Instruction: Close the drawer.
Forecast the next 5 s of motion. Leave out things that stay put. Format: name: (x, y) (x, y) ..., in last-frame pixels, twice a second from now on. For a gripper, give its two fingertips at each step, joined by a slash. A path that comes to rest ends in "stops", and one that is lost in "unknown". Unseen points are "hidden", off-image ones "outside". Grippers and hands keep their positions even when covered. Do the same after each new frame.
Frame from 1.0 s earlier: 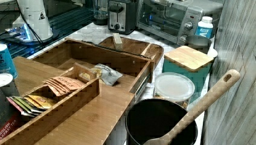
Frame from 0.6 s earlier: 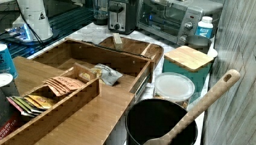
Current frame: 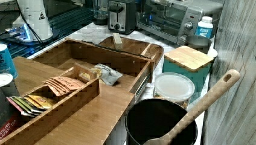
wooden drawer with black handle: (92, 70) (92, 70) (92, 70) (91, 70) (89, 71) (88, 73) (81, 77) (67, 89) (51, 101) stops
gray and yellow snack pouch: (103, 75) (103, 75) (103, 75) (102, 75) (101, 76) (99, 77) (98, 78) hidden hidden hidden hidden
black robot gripper: outside outside (129, 41)/(132, 42) (126, 44)/(129, 44) (121, 48)/(124, 49) (116, 52)/(119, 53) (111, 59)/(113, 60) (102, 68)/(105, 69) (92, 76)/(94, 77) stops

